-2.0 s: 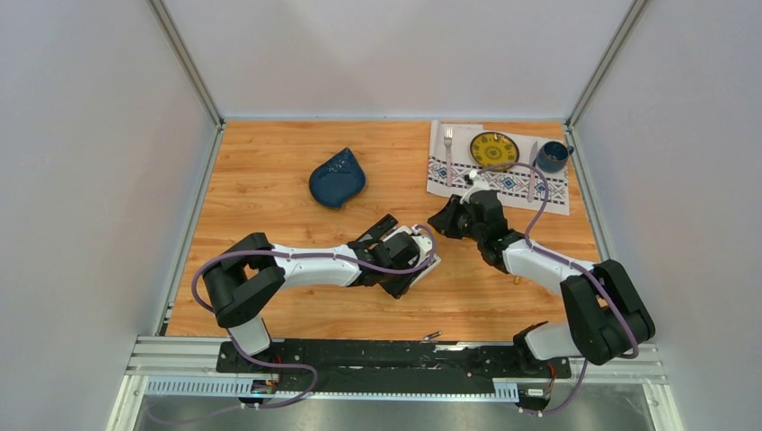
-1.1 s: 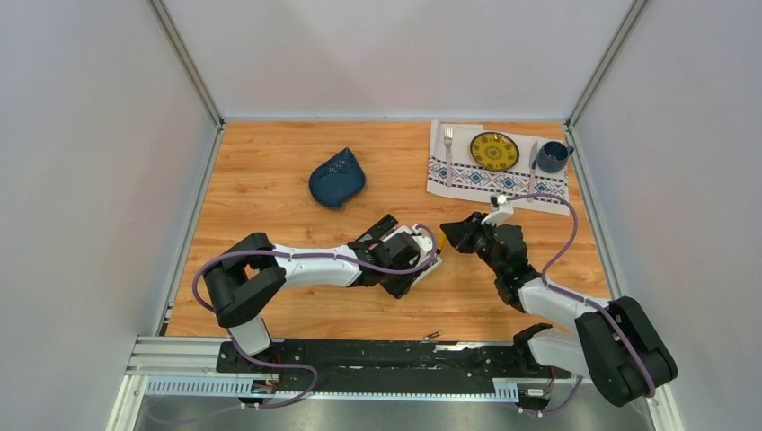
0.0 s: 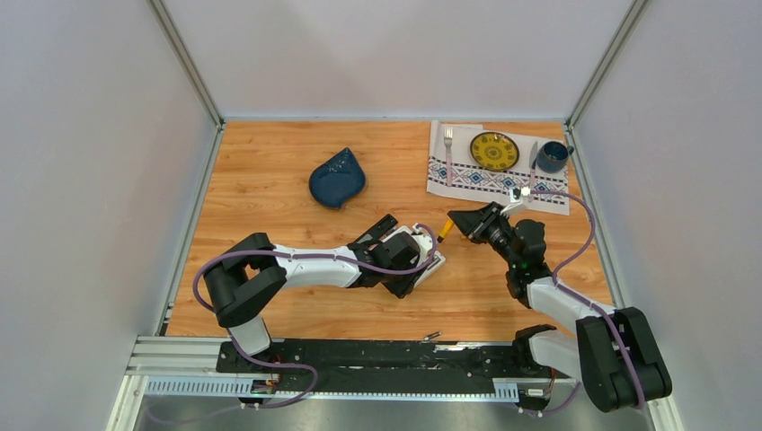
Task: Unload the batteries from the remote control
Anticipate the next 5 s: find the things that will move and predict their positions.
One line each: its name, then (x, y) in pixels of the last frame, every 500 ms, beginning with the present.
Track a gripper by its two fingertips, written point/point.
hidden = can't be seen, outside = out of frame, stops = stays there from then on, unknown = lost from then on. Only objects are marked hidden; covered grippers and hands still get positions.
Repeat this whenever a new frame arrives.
small dark battery: hidden (290, 312) hidden hidden (302, 237) (305, 233) (305, 233) (305, 233) (305, 233) (305, 233) hidden
robot's left gripper: (402, 282)/(411, 290) (402, 282)/(411, 290) (398, 281)/(406, 290) (391, 280)/(401, 292) (392, 282)/(400, 292) (393, 282)/(400, 292) (393, 282)/(401, 292) (393, 282)/(401, 292) (393, 282)/(401, 292) (393, 283)/(401, 293) (395, 266)/(411, 283)

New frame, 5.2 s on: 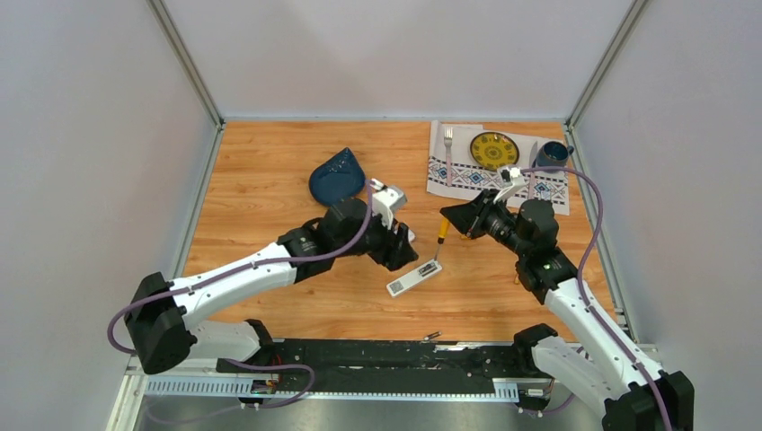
yellow-handled screwdriver: (441, 238) (436, 238) (430, 237) (397, 228) (397, 232) (398, 236) (398, 241) (399, 244) (406, 244) (424, 246) (445, 248)
robot's left gripper: (402, 242)/(418, 255) (438, 239)/(448, 249) (440, 247)/(442, 249) (403, 239)/(407, 243) (399, 241)/(403, 245) (406, 246)/(409, 250) (409, 247)/(411, 251) (401, 234)/(412, 250) (348, 209)/(371, 226) (355, 245)/(382, 263) (401, 276)/(421, 299)
robot's right gripper: (443, 209)/(446, 208) (437, 211)/(439, 211) (437, 212)/(440, 212) (434, 202)/(449, 198) (429, 208)/(437, 195) (414, 218)/(417, 204) (403, 219)/(404, 214) (402, 219)/(403, 216) (407, 218)/(408, 216) (434, 219)/(436, 218) (457, 226)/(460, 227)

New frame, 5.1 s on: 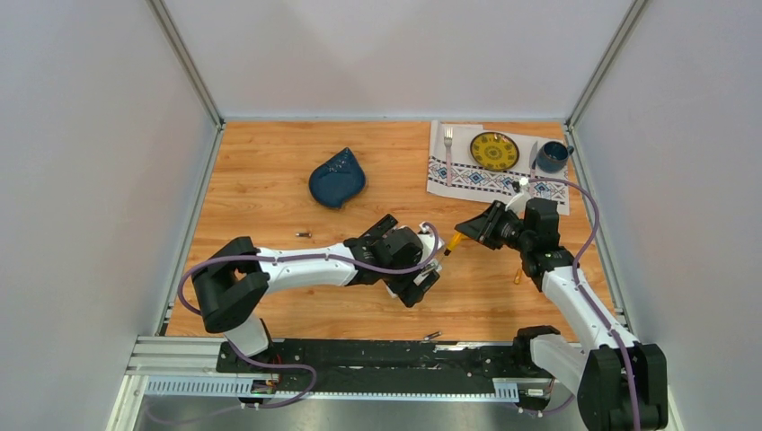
robot's left gripper: (400, 274)/(421, 297) (388, 284)/(405, 304) (392, 284)/(402, 297) (394, 285)/(401, 295) (395, 286)/(402, 296) stops

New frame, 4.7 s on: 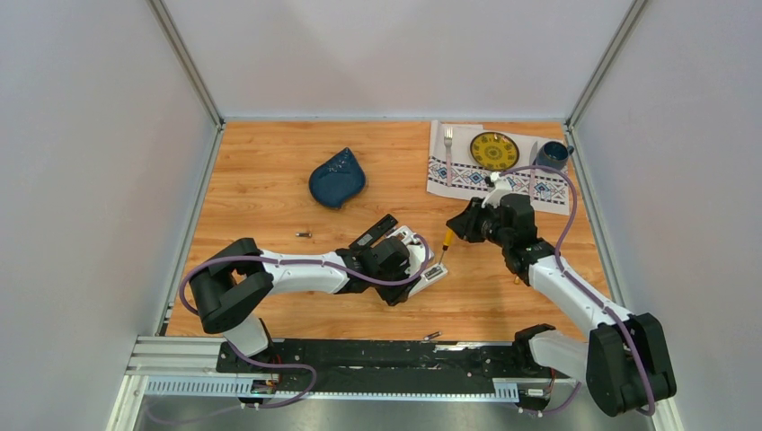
yellow-handled screwdriver: (445, 246) (447, 248) (447, 249) (444, 249) (438, 248) (436, 251) (442, 248) (449, 240) (445, 250) (437, 262) (425, 268)
slim white remote control: (421, 281) (421, 282) (421, 282) (422, 282) (423, 281) (426, 280) (423, 274) (397, 239) (344, 248) (332, 256) (332, 256)
small dark battery: (435, 273) (435, 274) (435, 274) (435, 274) (436, 272) (440, 262) (445, 213) (452, 202) stops
robot's left gripper: (399, 289)/(406, 299) (399, 289)/(406, 299) (399, 289)/(406, 299) (399, 290)/(407, 299) (402, 289)/(409, 299) (404, 289)/(411, 299) (402, 288)/(409, 298) (378, 243)/(388, 250) (328, 270)/(339, 273) (317, 275)/(329, 276) (320, 273)/(332, 274)
robot's right gripper: (448, 222)/(452, 222) (450, 225)/(454, 225) (449, 226)/(452, 226) (445, 226)/(448, 225) (438, 224)/(441, 224) (435, 234)/(438, 234) (444, 223)/(447, 223) (454, 213)/(457, 213) (446, 225)/(449, 225) (436, 237)/(439, 238) (429, 244)/(446, 248)

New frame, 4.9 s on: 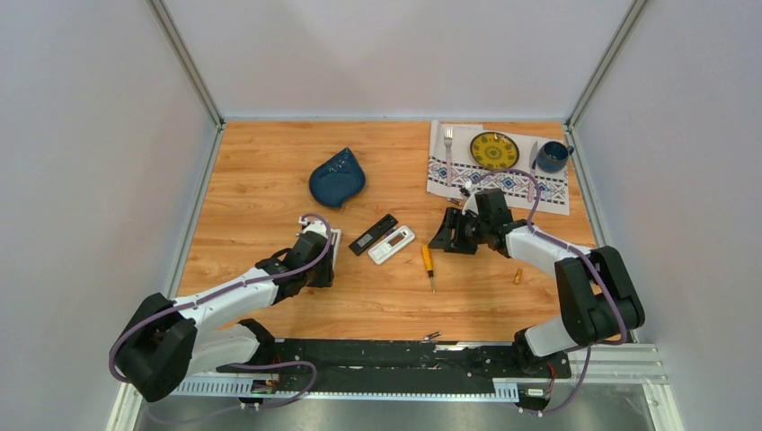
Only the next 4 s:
yellow-handled screwdriver: (429, 267) (405, 273) stops
robot's left gripper: (320, 273)/(332, 274) (316, 268)/(344, 271) (345, 259)/(368, 269) (376, 238)/(393, 254) (334, 207)/(365, 217) (292, 207)/(327, 208) (280, 205)/(316, 206) (276, 212)/(310, 212) (276, 215)/(309, 216)
robot's right gripper: (430, 244)/(445, 248) (427, 238)/(452, 243) (428, 237)/(454, 241) (433, 230)/(460, 233) (450, 204)/(478, 204) (466, 198)/(497, 194) (474, 200)/(508, 192) stops

